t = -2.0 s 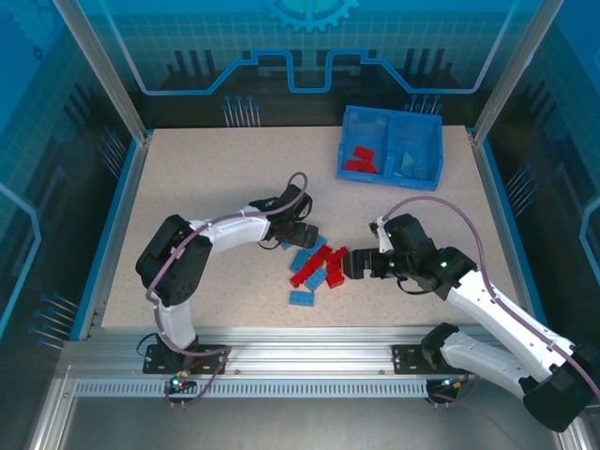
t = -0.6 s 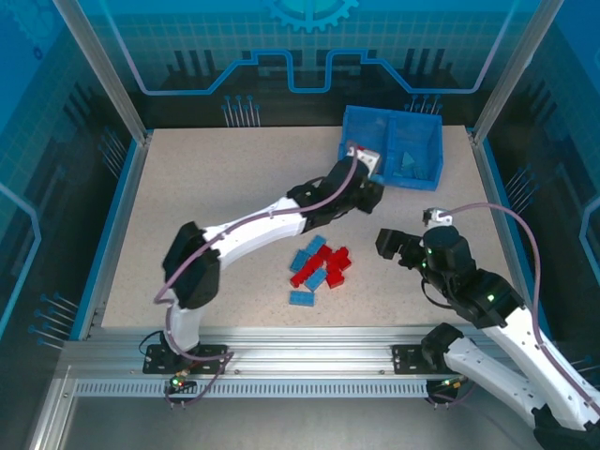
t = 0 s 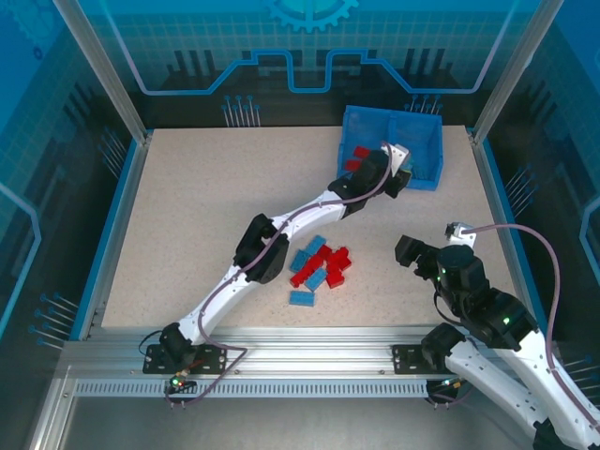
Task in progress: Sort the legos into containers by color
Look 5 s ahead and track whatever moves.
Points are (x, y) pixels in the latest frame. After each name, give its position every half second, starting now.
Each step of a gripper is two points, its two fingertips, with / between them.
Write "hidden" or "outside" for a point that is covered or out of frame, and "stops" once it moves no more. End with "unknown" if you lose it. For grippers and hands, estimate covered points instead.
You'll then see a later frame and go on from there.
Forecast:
small blue lego brick: (408, 167) (408, 160) (431, 236) (431, 237) (430, 238) (426, 206) hidden (409, 171) stops
robot's left gripper: (398, 169)/(405, 173) (393, 148)/(412, 162) (373, 159)/(399, 175) (310, 207)/(334, 240) (288, 252)/(294, 293) (283, 252)/(289, 294) (277, 250)/(285, 290) (275, 247)/(284, 287) (275, 251)/(282, 292) (276, 258)/(280, 300) (276, 260)/(279, 301)
robot's right gripper: (406, 238)/(439, 249) (403, 240)/(436, 251) (399, 243)/(433, 254) (422, 224)/(451, 244) (424, 229)/(436, 239) (419, 176)/(426, 179) (402, 147)/(414, 150) (407, 166)/(425, 169) (349, 246)/(371, 244) (325, 288)/(347, 279) (330, 279)/(341, 274)

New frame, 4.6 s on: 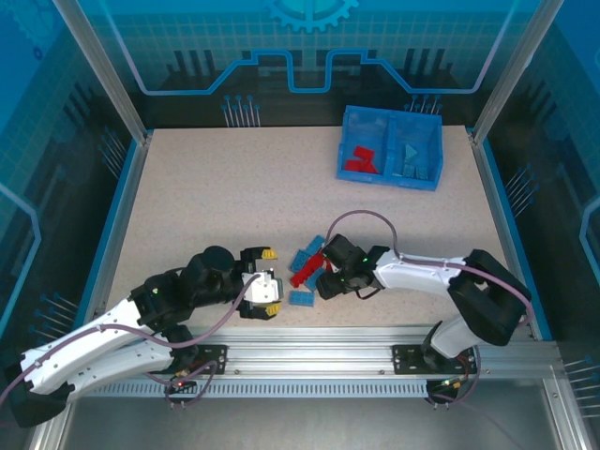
robot's left gripper: (276, 259)/(279, 300) (276, 258)/(280, 299) (274, 251)/(281, 291) (271, 251)/(279, 291) (272, 248)/(284, 287) (270, 233)/(290, 268) (268, 239)/(287, 276) (310, 243)/(334, 260) (342, 242)/(357, 254) (339, 246)/(348, 253) (338, 246)/(343, 250)
robot's right gripper: (324, 288)/(343, 279) (332, 269)/(344, 264) (362, 164)/(376, 164) (355, 134)/(370, 136) (358, 153)/(377, 154) (329, 216)/(352, 207) (326, 276)/(350, 270) (375, 270)/(408, 275) (386, 281)/(419, 288) stops

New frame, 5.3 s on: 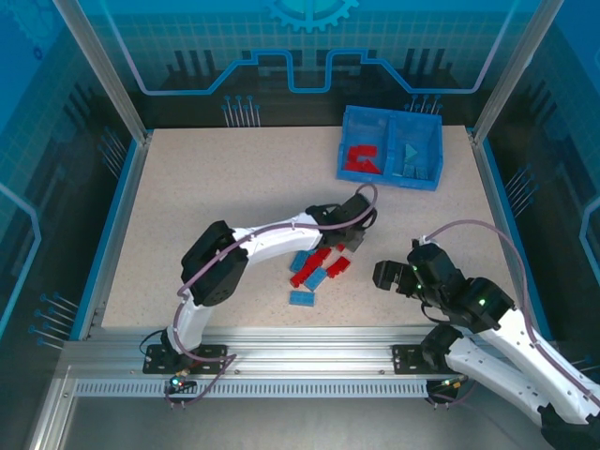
red lego block: (342, 245) hidden hidden hidden (355, 142) stops
robot's left gripper: (347, 228)/(353, 232) (363, 139)/(370, 142) (360, 140)/(376, 148) (330, 168)/(354, 179) (242, 234)/(269, 260) (218, 254)/(244, 286) (220, 255)/(245, 287) (222, 257)/(246, 289) (238, 267)/(254, 303) (237, 265)/(255, 301) (236, 261)/(254, 296)
robot's right gripper: (380, 270)/(413, 277) (384, 251)/(419, 259) (387, 252)/(421, 260) (359, 260)/(392, 259) (298, 311)/(321, 290) (283, 311)/(303, 290) (286, 311)/(306, 287) (297, 301)/(303, 295) (318, 244)/(325, 240) (409, 163)/(417, 166) (402, 141)/(418, 146)

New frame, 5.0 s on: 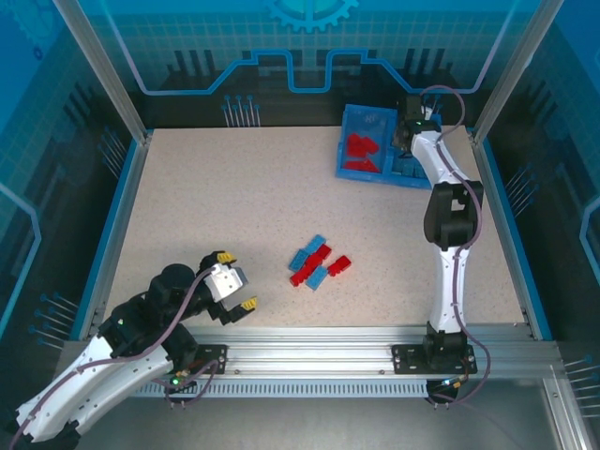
small red lego brick: (335, 269) (335, 269) hidden hidden hidden hidden hidden hidden hidden (349, 157) (349, 157)
robot's left gripper: (236, 261)/(254, 296) (234, 256)/(256, 289) (267, 241)/(291, 257) (328, 257)/(344, 269) (330, 263)/(342, 273) (331, 267)/(336, 272) (359, 205)/(365, 209) (365, 143)/(371, 145) (355, 148)/(369, 155) (350, 176)/(366, 186) (337, 252)/(355, 269)
robot's right gripper: (402, 141)/(418, 145) (405, 173)/(426, 181) (374, 231)/(402, 232) (394, 249)/(425, 256) (394, 253)/(425, 260) (392, 254)/(423, 260) (382, 246)/(409, 249) (393, 245)/(421, 252) (395, 251)/(423, 258) (388, 249)/(418, 253) (386, 249)/(417, 252)

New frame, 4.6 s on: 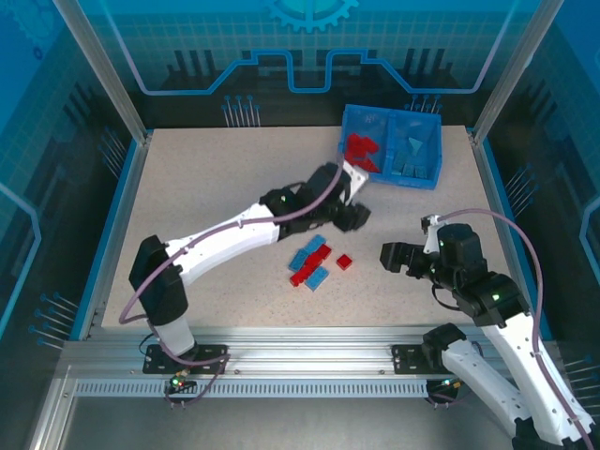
small red lego brick: (344, 262) hidden hidden (355, 229) hidden hidden (367, 159) stops
robot's left gripper: (347, 200)/(364, 212) (335, 255)/(352, 272) (338, 264)/(348, 273) (342, 245)/(350, 251) (347, 167)/(356, 171) (356, 134)/(376, 144) (330, 142)/(359, 150) (272, 188)/(305, 196) (249, 226)/(277, 251) (255, 254)/(272, 287) (258, 258)/(272, 293)
robot's right gripper: (385, 248)/(416, 251) (387, 250)/(418, 253) (387, 251)/(417, 254) (379, 254)/(407, 251) (379, 250)/(407, 247) (379, 249)/(408, 247) (381, 250)/(410, 250) (360, 251)/(387, 251) (317, 287)/(345, 273) (308, 288)/(329, 270) (312, 280)/(326, 268)

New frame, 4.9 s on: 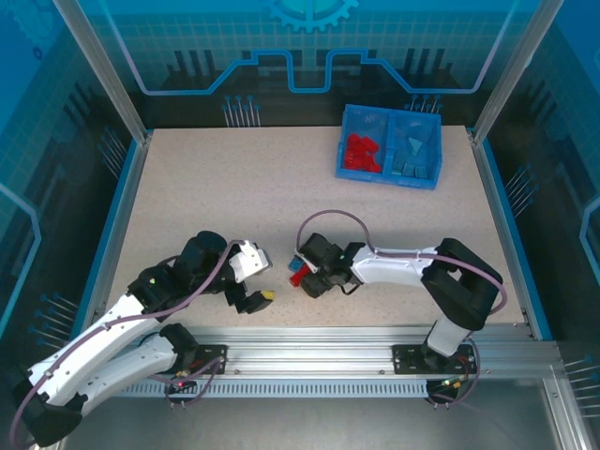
long red lego piece: (301, 276) (301, 276) (301, 276) (301, 276) (301, 276) (301, 276) (301, 276) hidden (325, 257) hidden hidden
robot's left gripper: (258, 258)/(272, 292) (256, 256)/(271, 291) (254, 255)/(270, 289) (254, 253)/(270, 287) (254, 251)/(271, 284) (249, 245)/(273, 269) (275, 266)/(298, 276) (291, 275)/(305, 283) (304, 279)/(310, 282) (348, 206)/(355, 210) (361, 148)/(367, 151)
robot's right gripper: (310, 284)/(323, 272) (359, 207)/(378, 205) (405, 135)/(420, 145) (398, 130)/(413, 145) (397, 138)/(418, 156) (380, 175)/(409, 188) (334, 252)/(363, 249) (347, 252)/(377, 250) (352, 256)/(381, 259) (376, 237)/(404, 245) (385, 242)/(413, 250)

